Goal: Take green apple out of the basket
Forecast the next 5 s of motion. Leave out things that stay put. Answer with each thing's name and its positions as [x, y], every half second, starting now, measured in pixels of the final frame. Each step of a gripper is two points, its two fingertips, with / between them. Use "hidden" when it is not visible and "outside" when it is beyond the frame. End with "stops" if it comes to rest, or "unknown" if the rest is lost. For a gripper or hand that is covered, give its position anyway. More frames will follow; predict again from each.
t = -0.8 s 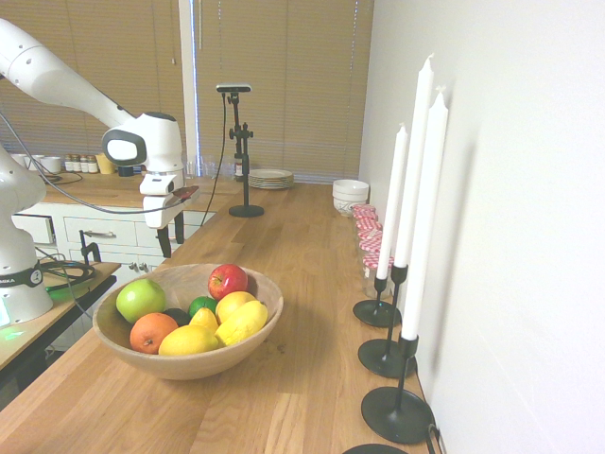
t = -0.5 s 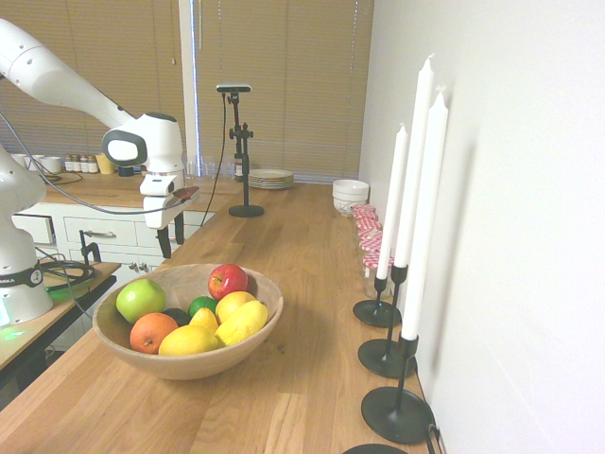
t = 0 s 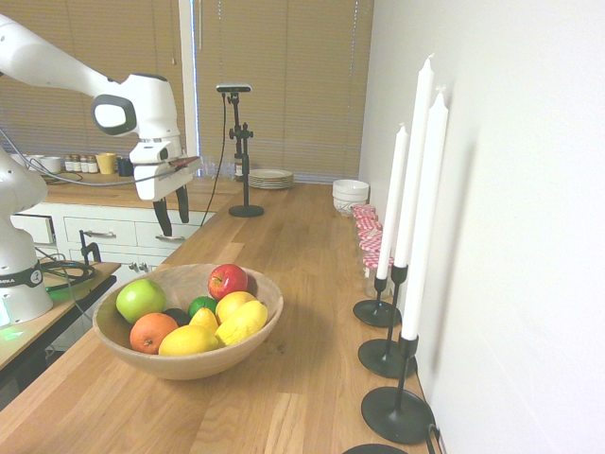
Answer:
green apple: [141, 302] [141, 302] [141, 302] [141, 302] [141, 302] [154, 279] [185, 223] [216, 184] [235, 220] [243, 254] [244, 258]
robot gripper: [168, 236]/[185, 222] [136, 247]/[166, 230] [113, 266]/[153, 246] [122, 313]/[164, 287] [127, 325]/[167, 299] [144, 298]/[178, 275] [180, 238]/[204, 219] [216, 195]/[229, 180] [235, 232]/[246, 217] [243, 268]/[253, 251] [245, 272]/[254, 255]

